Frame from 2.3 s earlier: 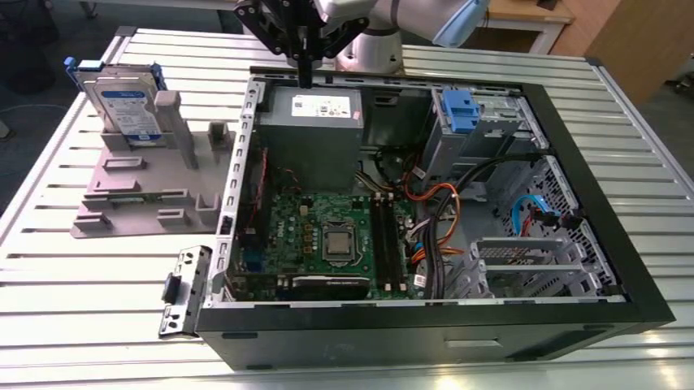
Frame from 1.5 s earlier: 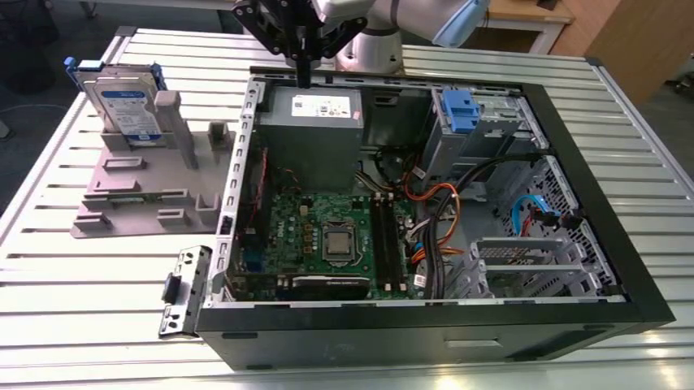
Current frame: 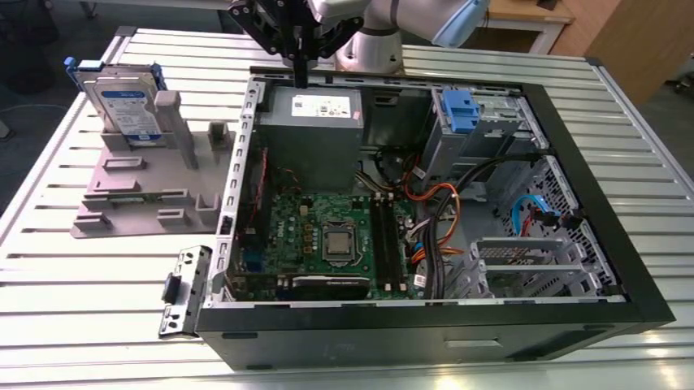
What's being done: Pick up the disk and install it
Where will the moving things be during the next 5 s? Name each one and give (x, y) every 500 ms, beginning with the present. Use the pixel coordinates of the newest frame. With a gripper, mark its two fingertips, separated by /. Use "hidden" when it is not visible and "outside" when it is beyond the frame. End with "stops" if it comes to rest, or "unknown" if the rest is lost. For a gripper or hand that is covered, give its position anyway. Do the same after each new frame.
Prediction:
black gripper: (300, 88)/(301, 88) (295, 88)/(296, 88) (292, 88)/(293, 88) (291, 88)/(292, 88) (290, 88)/(291, 88) (289, 88)/(290, 88) stops

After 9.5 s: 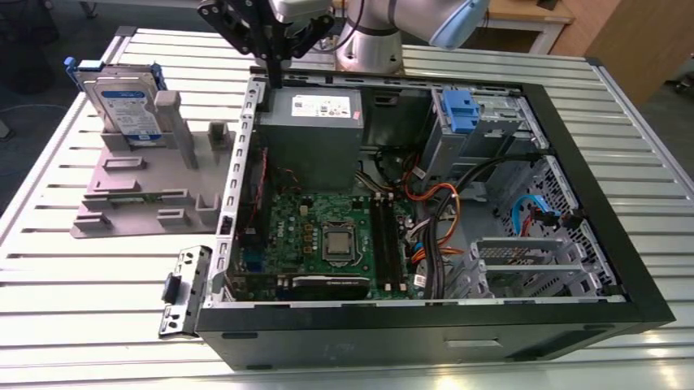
black gripper: (275, 88)/(276, 88) (274, 88)/(275, 88) (274, 88)/(275, 88) (272, 88)/(273, 88) (270, 88)/(271, 88) (268, 88)/(269, 88) (266, 88)/(267, 87) stops

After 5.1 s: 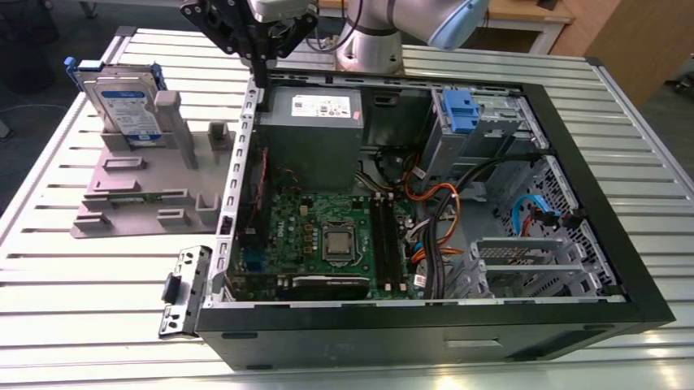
black gripper: (261, 88)/(262, 87) (260, 88)/(261, 87) (259, 88)/(260, 87) (258, 88)/(259, 87) (257, 88)/(258, 87) (255, 88)/(256, 87) (254, 88)/(255, 87) (252, 88)/(253, 87) stops

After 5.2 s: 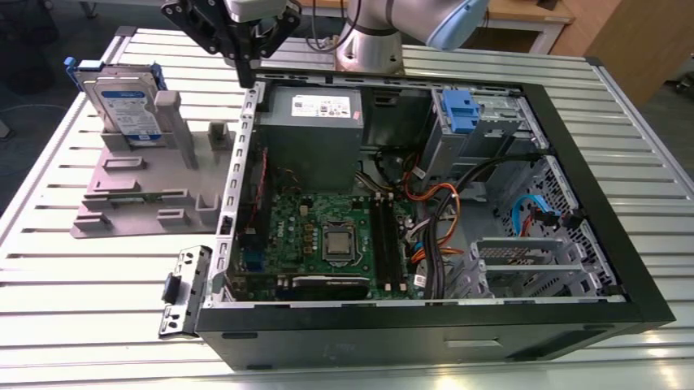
black gripper: (246, 88)/(247, 87) (245, 88)/(246, 87) (243, 88)/(244, 87) (242, 88)/(243, 87) (240, 88)/(242, 87) (238, 88)/(240, 87) (237, 88)/(239, 87) (236, 88)/(237, 87) stops

